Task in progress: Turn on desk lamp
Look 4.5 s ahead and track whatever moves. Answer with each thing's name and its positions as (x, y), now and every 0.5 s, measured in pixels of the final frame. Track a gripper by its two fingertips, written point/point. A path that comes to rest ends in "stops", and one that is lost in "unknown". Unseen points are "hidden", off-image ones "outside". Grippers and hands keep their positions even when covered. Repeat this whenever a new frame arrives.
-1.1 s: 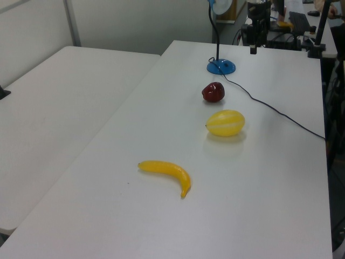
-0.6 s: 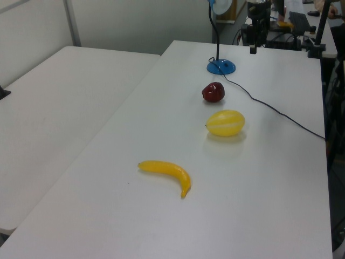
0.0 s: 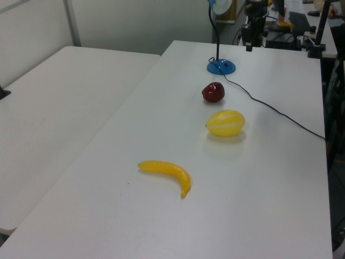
gripper: (256, 47)/(251, 52) (239, 51)/(237, 52) (235, 53)/(233, 54) (230, 58)/(229, 58) (228, 60)/(226, 61) (228, 62)/(226, 62) (226, 63)/(224, 64) (224, 63)/(223, 63) (222, 57)/(218, 58) (229, 55)/(217, 61)

